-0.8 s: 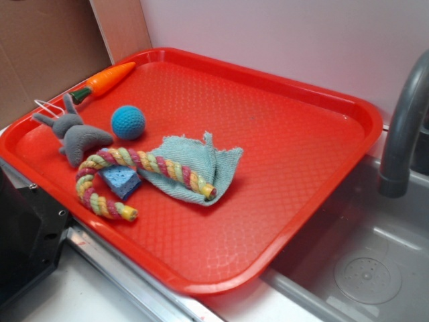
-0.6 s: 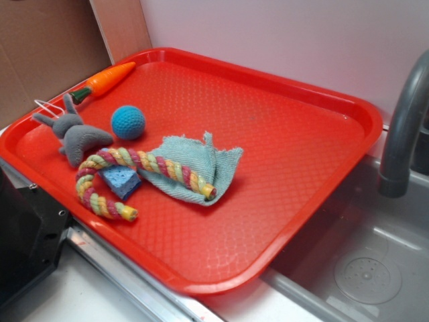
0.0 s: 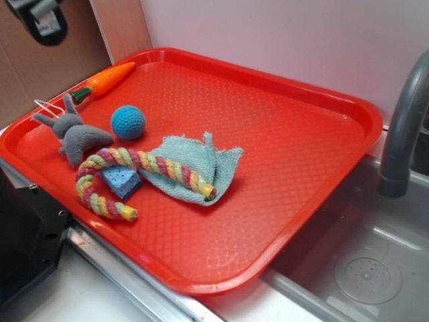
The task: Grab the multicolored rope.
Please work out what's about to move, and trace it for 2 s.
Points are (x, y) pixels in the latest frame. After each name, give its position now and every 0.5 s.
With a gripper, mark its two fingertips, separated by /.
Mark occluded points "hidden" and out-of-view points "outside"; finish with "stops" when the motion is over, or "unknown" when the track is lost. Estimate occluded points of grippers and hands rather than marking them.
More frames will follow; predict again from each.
robot's right gripper: (43, 22)/(66, 37) (95, 72)/(103, 93) (125, 117)/(131, 143) (152, 144)/(152, 174) (155, 160)/(156, 182)

